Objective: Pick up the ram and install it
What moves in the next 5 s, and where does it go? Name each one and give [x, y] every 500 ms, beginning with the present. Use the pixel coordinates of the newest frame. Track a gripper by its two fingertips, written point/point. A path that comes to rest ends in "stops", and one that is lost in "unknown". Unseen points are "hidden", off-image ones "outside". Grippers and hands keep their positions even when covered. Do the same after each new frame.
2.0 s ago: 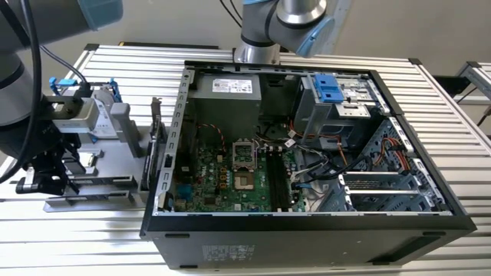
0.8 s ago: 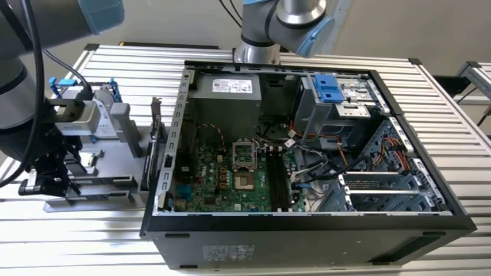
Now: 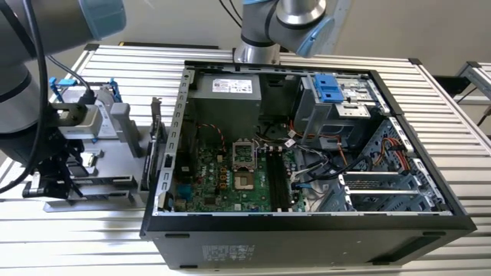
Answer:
gripper: [68, 206]/[82, 163] [69, 207]/[83, 164] [70, 208]/[84, 165] [72, 209]/[85, 166] [73, 211]/[86, 168] [75, 212]/[86, 169] [76, 212]/[86, 170] [76, 213]/[87, 171] stops

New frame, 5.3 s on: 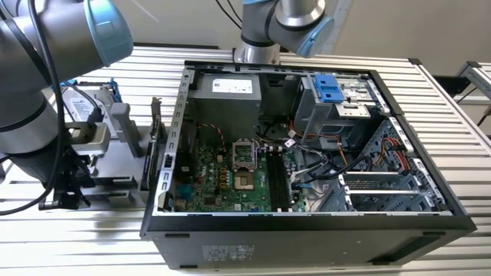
gripper: [78, 216]/[88, 174] [85, 200]/[86, 195] [86, 198]/[86, 198] [86, 198]/[86, 198] [86, 198]/[86, 198] [86, 198]/[86, 198] [86, 198]/[86, 198] [86, 197]/[86, 197] [84, 195]/[84, 195] [83, 193]/[83, 193] [81, 192]/[81, 192]

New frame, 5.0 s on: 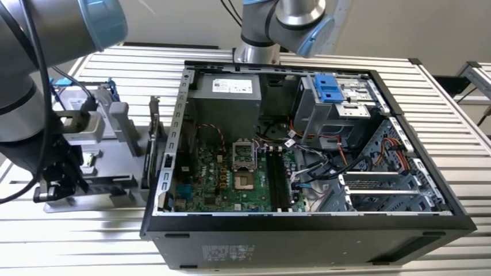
gray RAM stick: [83, 192] [82, 191] [81, 190] [79, 188] [79, 186] [78, 185] [76, 184] [75, 182] stops
gripper: [81, 192]/[81, 192] [79, 190]/[79, 190] [78, 189]/[78, 189] [77, 188]/[77, 188] [75, 186]/[75, 186] [74, 185]/[74, 185] [73, 184]/[73, 184] [71, 183]/[71, 183] [70, 181]/[70, 181] stops

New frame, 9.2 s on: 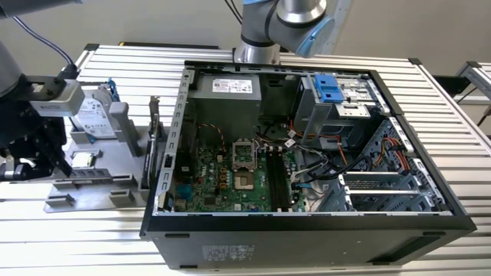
gray RAM stick: [68, 175] [67, 174] [67, 174] [67, 173] [66, 172] [65, 171] [63, 168] [61, 166] [60, 165] [57, 162] [55, 160]
gripper: [63, 174]/[63, 174] [62, 173]/[62, 173] [62, 173]/[62, 173] [62, 173]/[62, 173] [61, 172]/[61, 172] [59, 170]/[59, 170] [57, 168]/[57, 168] [56, 166]/[56, 166] [54, 164]/[54, 164] [52, 161]/[52, 161] [50, 159]/[50, 159]

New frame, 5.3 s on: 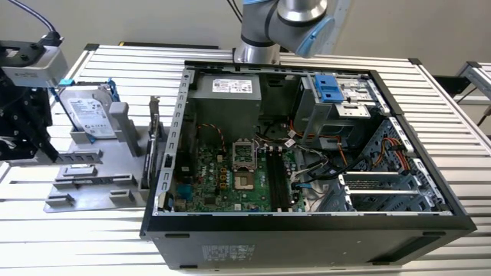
gray RAM stick: [54, 159] [53, 158] [52, 157] [51, 156] [50, 155] [50, 154] [49, 153] stops
gripper: [49, 158]/[49, 158] [48, 157]/[48, 157] [47, 156]/[47, 156] [46, 155]/[46, 155] [46, 154]/[46, 154] [45, 153]/[45, 153] stops

